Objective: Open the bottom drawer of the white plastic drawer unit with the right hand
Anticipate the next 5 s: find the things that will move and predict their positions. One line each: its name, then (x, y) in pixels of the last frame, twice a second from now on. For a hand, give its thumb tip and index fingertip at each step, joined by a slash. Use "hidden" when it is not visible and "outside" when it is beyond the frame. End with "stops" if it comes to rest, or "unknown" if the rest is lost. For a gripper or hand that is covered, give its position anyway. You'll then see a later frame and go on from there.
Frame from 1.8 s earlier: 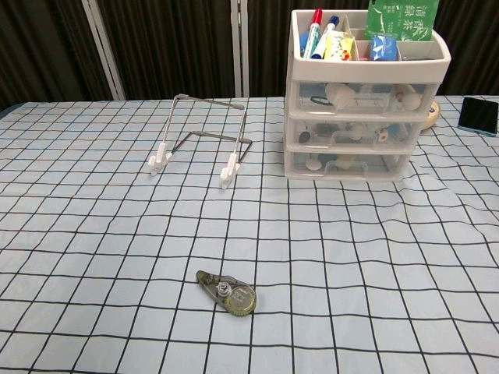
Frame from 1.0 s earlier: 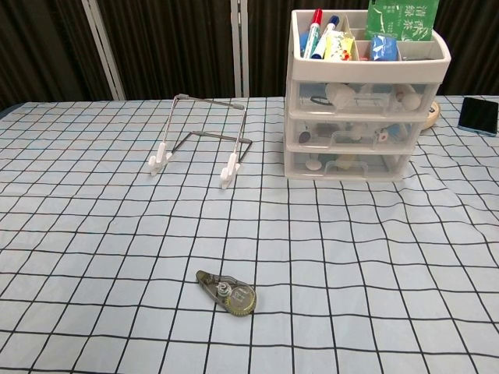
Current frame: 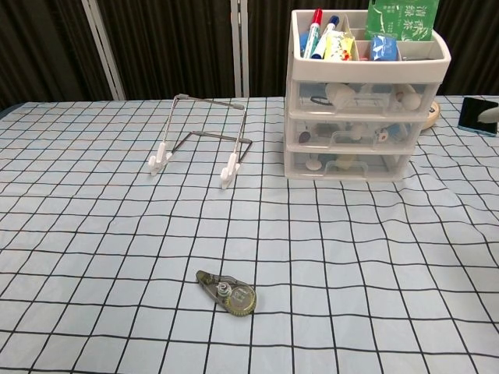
right robot hand: (497, 144)/(478, 118) (408, 162)/(381, 139) (370, 164)/(355, 146) (345, 164)/(335, 147) (336, 161)/(329, 145) (335, 159)/(327, 143) (333, 156)/(325, 142) (335, 155)/(326, 141) (336, 154)/(328, 141) (332, 155)/(323, 143) (324, 157)/(315, 147)

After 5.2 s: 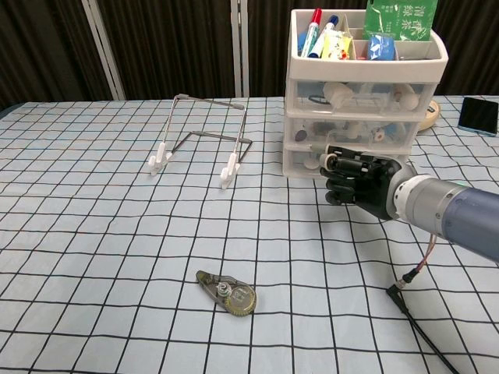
white plastic drawer unit: (356, 97) (356, 97) (356, 97) (356, 97) (349, 96) stops
clear plastic drawer: (348, 124) (348, 124) (348, 124) (348, 124) (341, 123) (337, 125) (335, 139) (334, 145) (333, 148) stops
small white cylinder: (352, 129) (352, 129) (352, 129) (352, 129) (343, 131) (339, 135) (337, 150) (335, 156) (334, 158) stops
white die: (378, 134) (378, 134) (378, 134) (378, 134) (370, 137) (366, 143) (364, 159) (361, 167) (360, 170) stops
right robot hand: (320, 158)/(311, 148) (327, 163)/(322, 150) (333, 158)/(331, 144) (334, 154)/(330, 142) (321, 153)/(317, 141) (316, 158)/(310, 146) (314, 178)/(306, 161) (316, 194)/(301, 174) (321, 194)/(303, 162) (341, 180)/(324, 135) (364, 184)/(352, 150)

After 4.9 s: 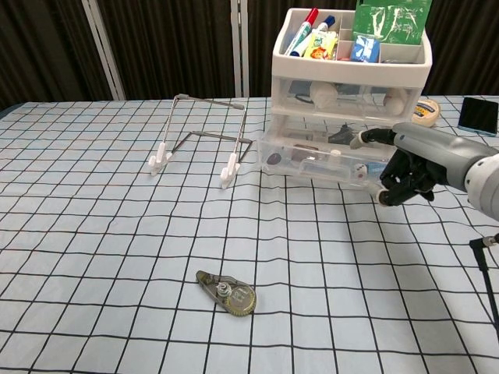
clear plastic drawer: (333, 148) (331, 155) (331, 161) (328, 168) (323, 168) stops
small white cylinder: (334, 159) (334, 166) (334, 171) (333, 180) (328, 182) (323, 177) stops
white die: (360, 171) (360, 179) (361, 185) (361, 194) (355, 196) (348, 192) stops
right robot hand: (365, 184)/(352, 146) (362, 184)/(352, 163) (364, 188)/(353, 171) (362, 195)/(351, 181) (357, 212)/(345, 181) (347, 202)/(331, 153) (348, 185)/(328, 127) (340, 168)/(318, 120) (335, 166)/(316, 130) (342, 173)/(316, 142) (344, 182)/(315, 153)

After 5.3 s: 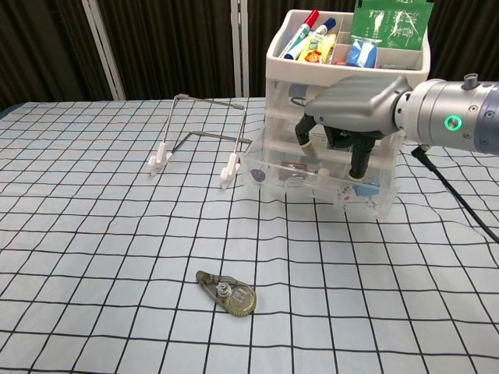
small white cylinder: (322, 178) (321, 178) (321, 179) (320, 179) (319, 177) (319, 168) (327, 145) (385, 104) hidden hidden hidden
right robot hand: (342, 185)/(313, 159) (336, 187)/(309, 162) (333, 189)/(310, 168) (329, 190)/(312, 172) (326, 187)/(314, 171) (325, 179)/(315, 162) (331, 155)/(323, 138) (387, 114)/(380, 96) outside outside outside

